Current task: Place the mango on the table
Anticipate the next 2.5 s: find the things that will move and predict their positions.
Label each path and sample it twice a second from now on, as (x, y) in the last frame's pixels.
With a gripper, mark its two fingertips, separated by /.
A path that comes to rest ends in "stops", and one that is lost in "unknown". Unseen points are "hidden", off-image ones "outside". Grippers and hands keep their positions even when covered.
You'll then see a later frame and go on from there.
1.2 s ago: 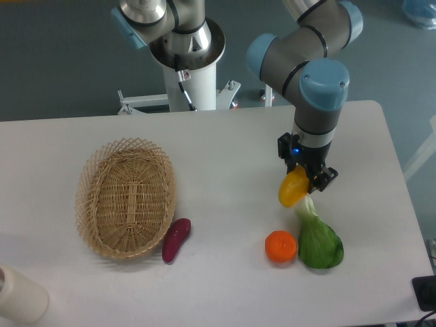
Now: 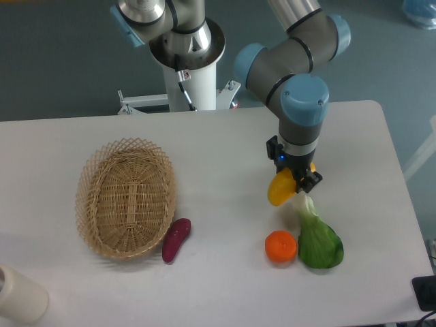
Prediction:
yellow mango: (289, 183) (265, 171) (240, 159) (233, 156) stops
black robot gripper: (300, 189)/(281, 172) (275, 178)/(259, 162) (249, 168)/(236, 151) (239, 165)/(228, 149) (256, 171)/(240, 150) (281, 179)/(258, 153)

